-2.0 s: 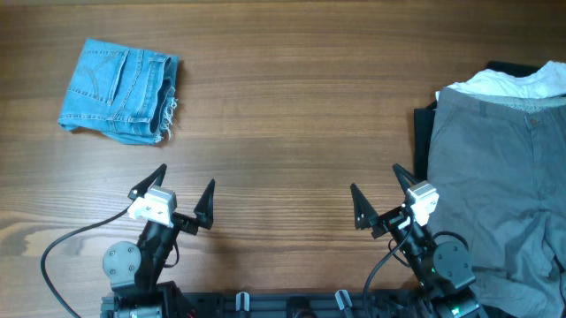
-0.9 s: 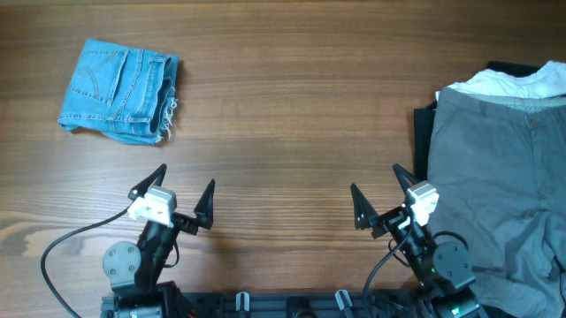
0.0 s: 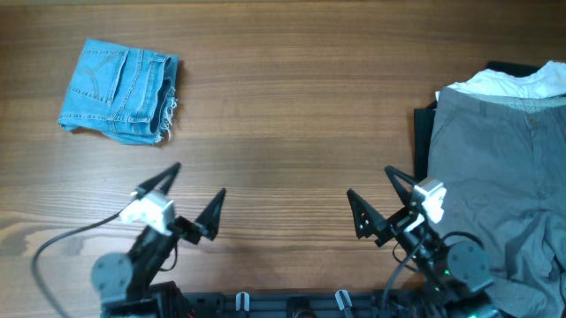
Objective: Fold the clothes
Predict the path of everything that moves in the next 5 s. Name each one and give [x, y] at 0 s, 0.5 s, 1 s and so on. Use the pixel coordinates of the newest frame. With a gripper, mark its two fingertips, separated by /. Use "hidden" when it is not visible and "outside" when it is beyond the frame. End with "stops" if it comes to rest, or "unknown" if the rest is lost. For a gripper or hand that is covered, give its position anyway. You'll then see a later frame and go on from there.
grey shorts: [508, 201] [508, 201] [508, 201] [456, 193] [391, 183] [352, 177] [352, 177] [269, 134] [266, 130] stops
robot's left gripper: [183, 167]/[224, 191] [156, 124]/[195, 117] [162, 136]/[199, 126] [162, 138]/[199, 127] [147, 123]/[188, 113] [246, 98]/[270, 106] [288, 102]/[301, 108] [179, 59]/[199, 51] [134, 96]/[178, 87] [141, 180]/[169, 164] [160, 211]/[168, 202]
robot's right gripper: [350, 191]/[386, 167] [330, 125]/[374, 120] [428, 113]/[452, 128] [479, 100]/[480, 100] [270, 128]/[274, 126] [362, 110]/[399, 114] [367, 132]/[404, 138] [358, 136]/[394, 143] [352, 208]/[382, 216] [341, 238]/[353, 243] [349, 216]/[350, 216]

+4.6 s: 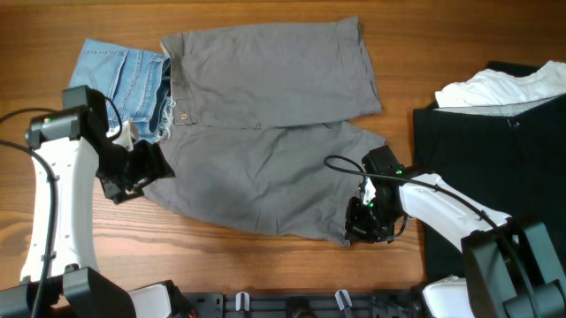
grey shorts: [265, 129] [267, 126] [272, 122] [285, 117] [284, 120] [282, 138] [287, 125] [284, 122] [279, 121] [279, 122] [305, 130]
robot's left gripper: [147, 191]/[174, 175] [158, 206]/[165, 198] [159, 207]/[159, 207] [159, 219]/[170, 204] [209, 229]/[223, 212] [174, 212]/[174, 212] [155, 160]/[155, 160] [158, 101]/[158, 101] [119, 125]/[120, 124] [147, 146]/[163, 134] [202, 115]/[213, 112]
robot's right gripper: [347, 238]/[348, 238] [350, 215]/[350, 215] [382, 177]/[383, 177] [405, 143]/[406, 143] [406, 143]/[406, 143] [421, 151]/[422, 151] [410, 69]/[410, 69] [378, 54]/[379, 54] [372, 130]/[384, 134] [388, 171]/[389, 171] [408, 160]/[423, 167]

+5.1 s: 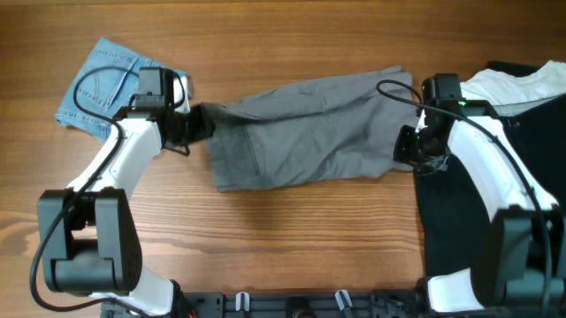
grey shorts: [311, 132] [298, 150] [290, 155] [284, 152] [279, 149] [279, 149] [280, 148] [283, 149] [284, 148] [285, 147] [300, 154]
robot's left gripper: [202, 130]/[216, 125] [228, 205]/[228, 205] [186, 216]/[202, 207] [239, 141]/[244, 141] [248, 106]/[253, 106] [268, 121]/[270, 122] [226, 59]/[230, 59] [212, 126]/[217, 126] [197, 115]/[216, 112] [199, 130]/[218, 127] [202, 122]/[215, 119]
robot's right gripper: [397, 158]/[413, 163] [386, 129]/[409, 135] [318, 155]/[318, 155] [316, 103]/[319, 103] [337, 164]/[339, 165] [337, 164]/[340, 165] [338, 167]/[342, 168] [334, 97]/[334, 97] [362, 89]/[369, 91] [386, 161]/[398, 164] [414, 174]/[428, 181]

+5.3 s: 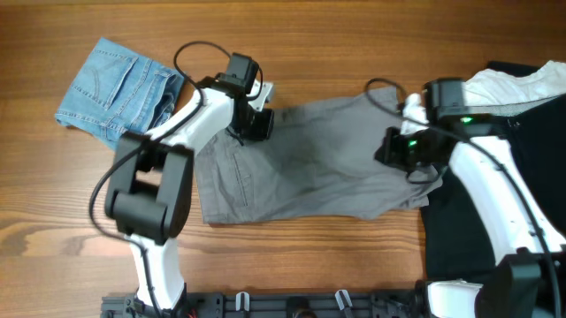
grey shorts: [311, 159] [303, 161] [284, 168] [266, 175] [256, 179] [262, 179] [264, 179] [266, 178] [264, 166] [264, 152] [277, 137]
robot's left gripper: [267, 135]/[269, 135] [186, 133]/[220, 123] [204, 171]/[227, 159] [165, 159]/[166, 158] [274, 154]/[280, 154] [253, 171]/[279, 171] [222, 160]/[235, 159] [237, 215]/[238, 214] [210, 132]/[225, 122] [231, 191]/[250, 163] [262, 157]/[276, 149]
robot's right gripper: [372, 159]/[376, 160] [355, 168]/[361, 169] [342, 179]/[348, 180] [351, 163]/[358, 164] [353, 153]/[361, 154] [352, 153]/[363, 154] [299, 159]/[309, 154] [315, 180]/[322, 178] [294, 154]/[305, 152] [287, 177]/[297, 180] [286, 177]/[297, 179]

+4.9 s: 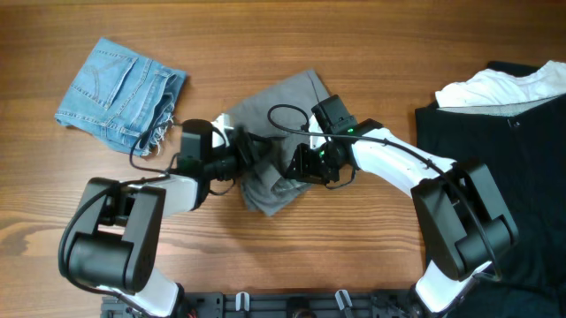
grey shorts: [281, 140] [250, 122] [191, 102] [131, 82] [119, 78] stops
robot's left gripper: [256, 157]/[271, 145] [233, 115]/[234, 114] [123, 22]/[123, 21] [70, 139]/[73, 104] [162, 171]/[214, 184] [144, 182]/[200, 190] [143, 182]/[199, 190] [143, 182]/[199, 190] [129, 156]/[182, 158] [158, 169]/[199, 171] [159, 169]/[199, 171]
robot's right gripper: [286, 177]/[297, 179] [314, 145]/[324, 146] [329, 163]/[338, 165] [329, 164]/[338, 166] [351, 164]/[391, 145] [352, 143]/[389, 152] [358, 191]/[399, 161] [353, 187]/[392, 166] stops

